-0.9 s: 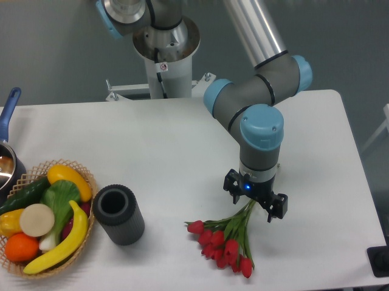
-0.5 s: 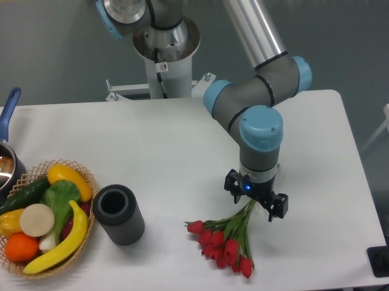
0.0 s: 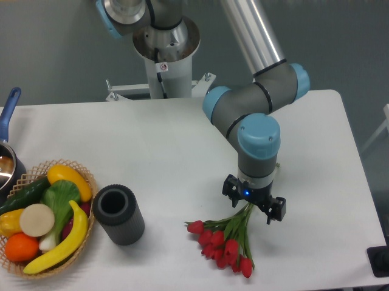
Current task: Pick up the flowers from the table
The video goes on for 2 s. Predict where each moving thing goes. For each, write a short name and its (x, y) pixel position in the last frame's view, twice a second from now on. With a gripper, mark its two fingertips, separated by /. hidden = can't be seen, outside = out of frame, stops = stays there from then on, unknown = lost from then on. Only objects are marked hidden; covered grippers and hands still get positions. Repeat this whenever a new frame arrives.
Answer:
bunch of red tulips: (232, 235) (232, 235) (234, 235) (238, 235) (258, 227)
gripper: (268, 220)/(236, 205) (257, 228)/(228, 211) (245, 229)/(235, 223) (239, 225)/(239, 225) (265, 210)/(265, 210)

